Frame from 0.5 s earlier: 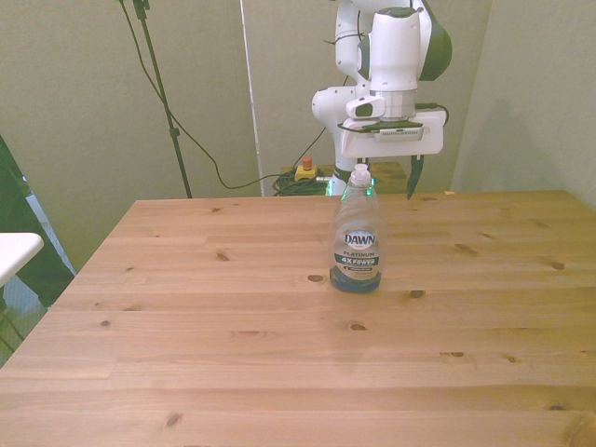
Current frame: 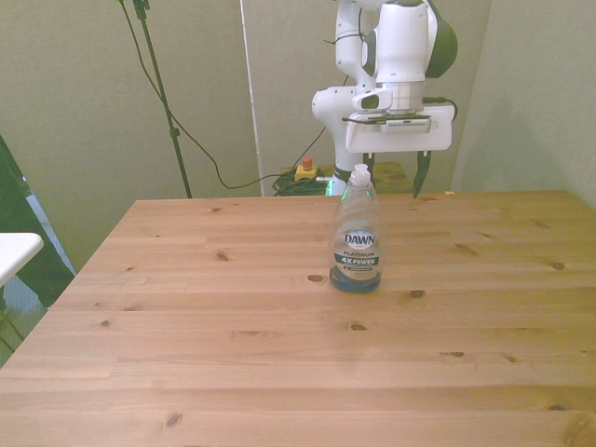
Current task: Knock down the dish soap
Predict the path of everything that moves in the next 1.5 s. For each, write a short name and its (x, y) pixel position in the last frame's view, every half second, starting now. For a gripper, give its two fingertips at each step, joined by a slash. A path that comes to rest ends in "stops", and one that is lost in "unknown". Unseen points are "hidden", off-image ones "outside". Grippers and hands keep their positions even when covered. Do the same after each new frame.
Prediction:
clear Dawn dish soap bottle: (357, 237) (357, 237) (357, 237) (359, 267)
robot gripper: (370, 199)/(414, 198) (355, 193)/(386, 194) (349, 196)/(361, 196) (347, 229)/(350, 229)

